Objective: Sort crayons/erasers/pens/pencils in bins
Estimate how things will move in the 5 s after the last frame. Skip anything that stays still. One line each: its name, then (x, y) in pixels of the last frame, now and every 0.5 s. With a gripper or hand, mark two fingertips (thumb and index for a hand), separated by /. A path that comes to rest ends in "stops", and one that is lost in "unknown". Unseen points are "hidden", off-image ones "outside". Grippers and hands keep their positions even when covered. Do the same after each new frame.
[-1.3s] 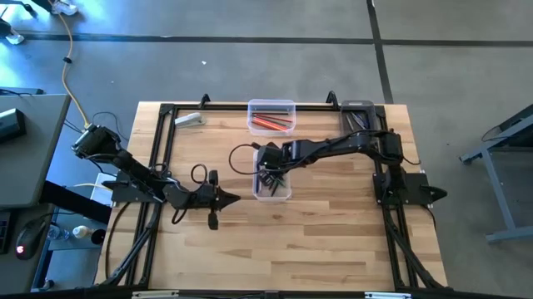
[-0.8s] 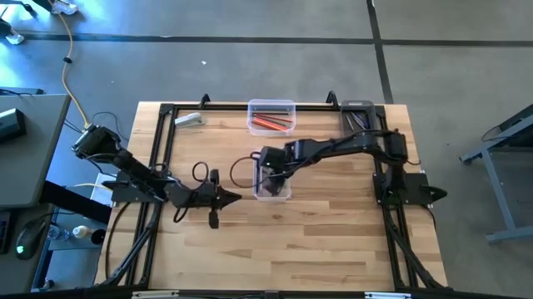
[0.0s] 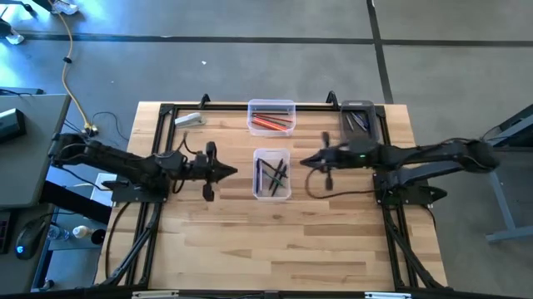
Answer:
human hand: outside outside outside outside outside outside outside outside outside (1, 254)/(11, 248) (7, 243)/(24, 231)
robot's left gripper: (238, 171)/(238, 171) (229, 163)/(229, 163) (224, 163)/(224, 163) (219, 157)/(219, 157) (210, 154)/(210, 154) (208, 148)/(208, 148) stops
robot's right gripper: (299, 164)/(299, 163) (329, 156)/(329, 156) (344, 154)/(344, 154) (341, 154)/(341, 154) (343, 145)/(343, 145) (340, 143)/(340, 143) stops

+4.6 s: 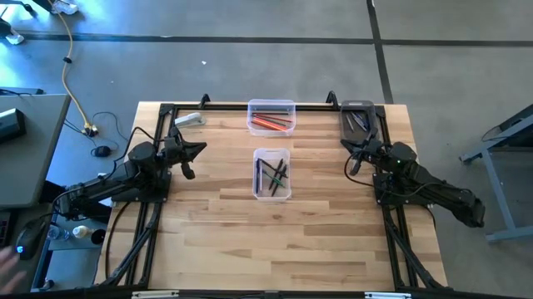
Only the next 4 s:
human hand: (1, 254)/(11, 248) (8, 240)/(27, 226) (12, 236)/(31, 220) stops

